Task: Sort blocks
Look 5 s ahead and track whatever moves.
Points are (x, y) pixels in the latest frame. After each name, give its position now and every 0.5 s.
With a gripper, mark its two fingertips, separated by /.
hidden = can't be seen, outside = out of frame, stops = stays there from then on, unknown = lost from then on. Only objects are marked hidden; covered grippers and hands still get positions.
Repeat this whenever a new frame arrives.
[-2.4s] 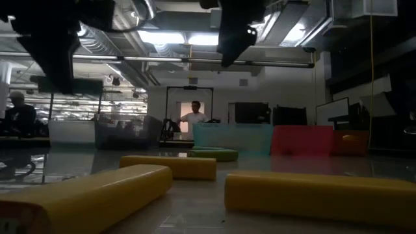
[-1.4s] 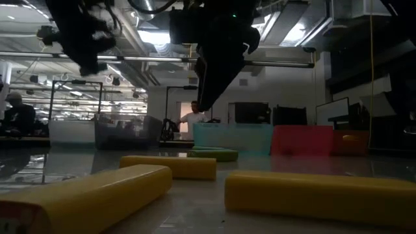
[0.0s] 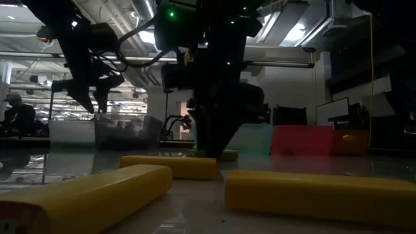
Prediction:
green block: (213, 155) (223, 154) (233, 100) (251, 84) (268, 80) (278, 93) (288, 105) (294, 112) hidden hidden hidden
yellow block: (168, 168) (168, 168) (168, 168) (168, 168) (168, 168) (168, 168) (168, 168) (169, 168) (171, 168) (172, 168) (185, 145)
robot's left gripper: (94, 112)/(104, 112) (110, 112)/(119, 108) (148, 80)/(154, 72) (155, 70)/(159, 59) (156, 67)/(159, 55) (194, 67)/(196, 54) (200, 92)/(197, 78) (168, 93)/(152, 81) (170, 127)/(150, 123) (167, 174)/(149, 179) (191, 164)/(189, 164)
robot's right gripper: (210, 162)/(202, 156) (211, 158)/(208, 156) (228, 98)/(223, 99) (240, 80)/(238, 81) (277, 83)/(277, 84) (299, 112)/(299, 112) (298, 113)/(299, 113) (295, 114)/(297, 113) (293, 114)/(296, 114) (298, 113)/(301, 113) (270, 73)/(274, 84)

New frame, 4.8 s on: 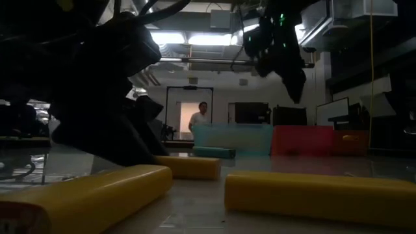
yellow block: (173, 168) (198, 120) (223, 72) (243, 34) (244, 23) (246, 27) (290, 64) (326, 93) hidden hidden hidden
robot's left gripper: (169, 173)/(159, 177) (224, 123)/(226, 120) (242, 65)/(244, 61) (236, 41)/(239, 37) (234, 37)/(237, 35) (227, 45)/(234, 42) (221, 59)/(231, 53) (210, 75)/(218, 62) (190, 59)/(194, 21) outside (212, 19)/outside
robot's right gripper: (296, 97)/(300, 102) (253, 52)/(259, 68) (242, 36)/(255, 57) (235, 16)/(249, 44) (239, 12)/(246, 28) (240, 22)/(244, 31) (305, 73)/(309, 74) (334, 99)/(337, 97) (329, 117)/(333, 115) (322, 116)/(325, 115) (317, 112)/(318, 112)

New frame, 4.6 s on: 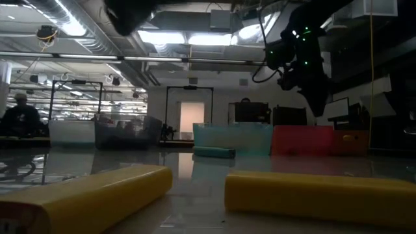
yellow block: (84, 200) (84, 200) (84, 200) (96, 201) (125, 202) (158, 188) (229, 89) (256, 42) (259, 27) (261, 23) (264, 14)
robot's left gripper: outside (210, 29)/(153, 4) (150, 88)/(56, 110) (153, 148)/(54, 186) (147, 195)/(63, 216) (140, 199)/(111, 203) (212, 103)/(205, 96) (250, 49)/(251, 39) (252, 35)/(252, 24) (252, 34)/(253, 22) (258, 22)/(259, 8)
robot's right gripper: (320, 115)/(323, 115) (318, 111)/(318, 111) (339, 101)/(336, 104) (337, 84)/(335, 90) (317, 61)/(316, 69) (312, 57)/(311, 66) (316, 47)/(315, 54) (290, 15)/(285, 24) (286, 7)/(278, 16) outside/(282, 4) outside/(277, 4)

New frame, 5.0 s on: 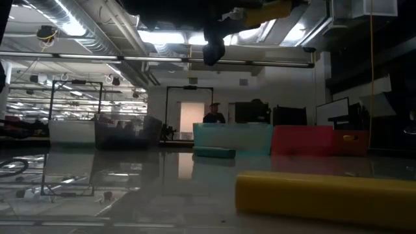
yellow block: (264, 14) (266, 7) (267, 5) (276, 15) (295, 42) (313, 69) (324, 94) (334, 113) hidden hidden hidden
robot's left gripper: (258, 22)/(259, 8) (262, 12)/outside (264, 5)/outside (265, 2)/outside (262, 26)/(267, 1) (245, 64)/(249, 48) (231, 84)/(233, 74) (231, 109)/(231, 103) (229, 130)/(224, 130) (229, 151)/(222, 155) (223, 159)/(220, 161)
robot's right gripper: outside/(277, 4) outside/(274, 1) outside/(272, 4) (277, 3)/(273, 7) (293, 22)/(289, 25) (323, 65)/(320, 66) (333, 99)/(332, 99) (338, 113)/(338, 113) (335, 116)/(336, 114) (333, 116)/(334, 115) (318, 106)/(319, 106)

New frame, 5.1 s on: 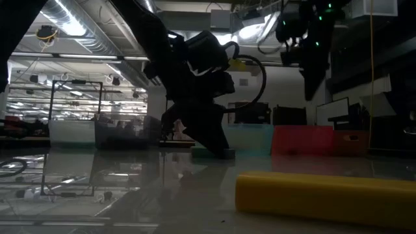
teal block: (213, 153) (187, 85) (129, 89) (97, 111) hidden hidden hidden hidden hidden hidden hidden
green block: hidden (208, 151) (208, 151) (208, 151) (208, 151) (208, 151) (207, 143) (206, 134) (221, 111) (246, 80) (278, 111)
translucent white bin: (74, 134) (74, 134) (74, 134) (74, 134) (74, 134) (74, 134) (74, 134) (74, 134) (78, 134) (83, 135) (83, 135)
translucent gray bin: (127, 132) (127, 132) (127, 132) (127, 132) (127, 132) (127, 132) (127, 132) (127, 132) (132, 132) (138, 133) (138, 133)
robot's left gripper: (224, 157)/(221, 158) (216, 77)/(216, 74) (132, 89)/(132, 89) (98, 116)/(101, 117) (96, 121)/(102, 124) (96, 121)/(103, 124) (96, 121)/(103, 124) (96, 121)/(103, 124) (96, 121)/(103, 124) (105, 124)/(114, 122) (107, 115)/(115, 114)
robot's right gripper: (310, 100)/(312, 100) (297, 72)/(298, 77) (271, 13)/(270, 27) (219, 24)/(223, 38) (208, 89)/(219, 99) (207, 133)/(222, 136) (211, 156)/(223, 156) (208, 150)/(214, 151) (234, 81)/(237, 84) (258, 74)/(260, 75) (293, 106)/(296, 106)

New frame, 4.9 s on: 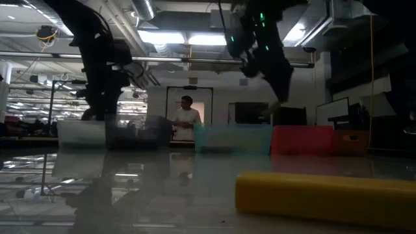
yellow block: (329, 199) (329, 199) (329, 199) (329, 199) (329, 199) (329, 199) (329, 199) (329, 197) (315, 171) (278, 49) (308, 42)
green block: (272, 109) (300, 123) hidden hidden hidden hidden hidden hidden hidden hidden hidden
robot's left gripper: (105, 120)/(113, 119) (117, 97)/(126, 92) (179, 37)/(180, 20) outside outside outside (201, 4)/outside outside outside (91, 19)/(77, 1) (99, 47)/(91, 34)
robot's right gripper: (284, 99)/(286, 98) (309, 118)/(311, 117) (305, 121)/(308, 119) (302, 81)/(307, 85) outside outside (384, 107)/(331, 134) outside/(337, 215) (323, 180)/(317, 179) (285, 47)/(285, 55) (316, 41)/(317, 41)

